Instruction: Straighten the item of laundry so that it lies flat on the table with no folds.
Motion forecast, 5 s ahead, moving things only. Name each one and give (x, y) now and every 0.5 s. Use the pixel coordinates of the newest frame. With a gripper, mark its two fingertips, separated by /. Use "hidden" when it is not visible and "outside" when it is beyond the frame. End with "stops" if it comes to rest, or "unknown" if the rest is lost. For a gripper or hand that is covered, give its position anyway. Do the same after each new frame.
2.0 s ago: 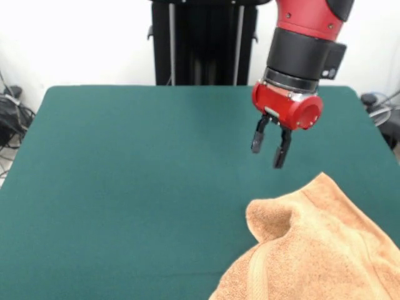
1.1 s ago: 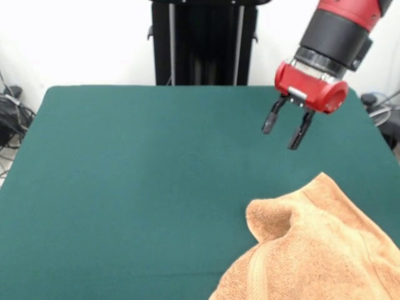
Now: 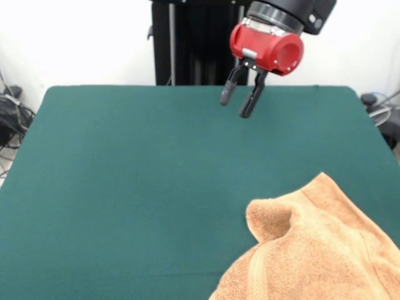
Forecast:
orange towel: (316, 257) (316, 257) (316, 257) (316, 257) (316, 257) (316, 257) (316, 257) (316, 257) (315, 257) (313, 257) (306, 257)
gripper: (241, 115)/(224, 105) (242, 122)/(227, 112) (257, 148)/(243, 137) (299, 167)/(282, 156) (369, 184)/(346, 174) (377, 216)/(352, 204) (330, 256)/(309, 240) outside/(278, 285) outside outside outside/(204, 283)

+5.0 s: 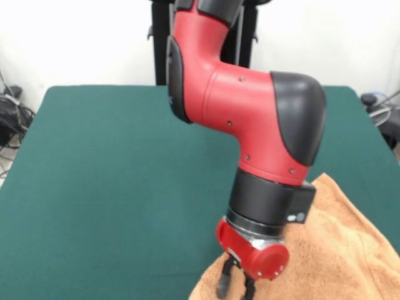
orange towel: (308, 257) (287, 254) (277, 253) (277, 253) (279, 253) (284, 254) (304, 258) (321, 258) (324, 258) (321, 257) (320, 257)
gripper: outside (198, 279)/(183, 262) (187, 250)/(174, 235) (191, 232)/(178, 218) (198, 241)/(185, 226) (213, 256)/(199, 241) (253, 283)/(237, 267) outside outside (318, 256)/(297, 239) (349, 168)/(325, 154)

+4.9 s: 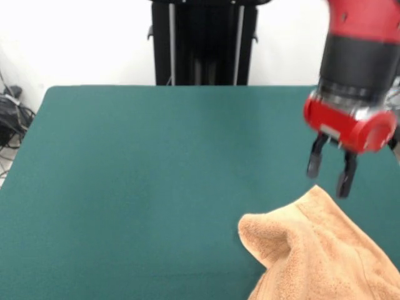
gripper: (335, 197)/(313, 182) (356, 154)/(330, 142) (330, 168)/(306, 155) (282, 203)/(261, 188) (267, 237)/(248, 222) (295, 260)/(277, 245) (337, 259)/(316, 245) (336, 258)/(317, 244) (325, 263)/(308, 249) (305, 272)/(294, 262) (298, 267)/(298, 266)

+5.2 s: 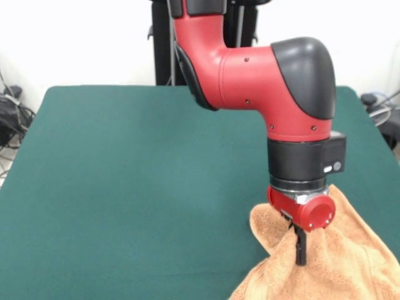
orange towel: (318, 255) (314, 250) (302, 245) (289, 239) (279, 230) (273, 222) (269, 214) (265, 205) (260, 196) (259, 192) (255, 186)
gripper: (297, 262)/(297, 262) (291, 247)/(290, 247) (280, 232)/(279, 231) (266, 215)/(266, 215) (256, 204)/(256, 203) (255, 197)/(255, 197) (251, 188)/(251, 187) (248, 179)/(248, 179) (245, 171)/(245, 171) (245, 168)/(243, 166) (246, 164)/(235, 157)

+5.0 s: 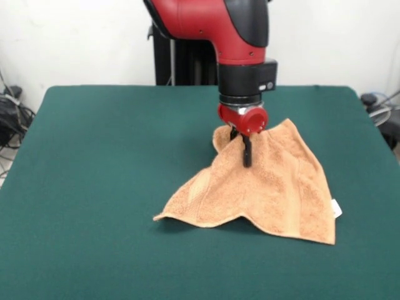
orange towel: (255, 186) (254, 182) (256, 180) (256, 180) (256, 180) (256, 180) (256, 180) (256, 180) (255, 182) (254, 186) (249, 207)
gripper: (246, 164)/(235, 157) (247, 156)/(236, 149) (259, 137)/(247, 129) (270, 124)/(257, 117) (275, 119)/(260, 111) (264, 140)/(249, 131) (252, 175)/(237, 164) (248, 206)/(234, 193) (239, 236)/(225, 223) (238, 243)/(225, 229) (236, 271)/(221, 255)

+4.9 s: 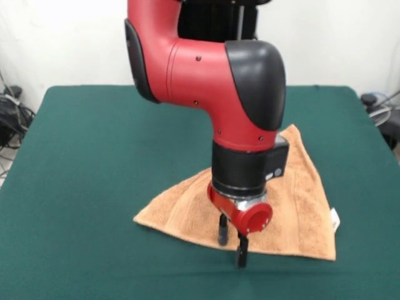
orange towel: (251, 199) (241, 238) (239, 242) stops
gripper: (237, 263)/(222, 248) outside outside (231, 248)/(216, 231) (235, 175)/(219, 159) (225, 157)/(210, 142) (225, 192)/(210, 177) (250, 195)/(235, 181) (268, 176)/(254, 164) (273, 175)/(260, 163) (266, 192)/(253, 180)

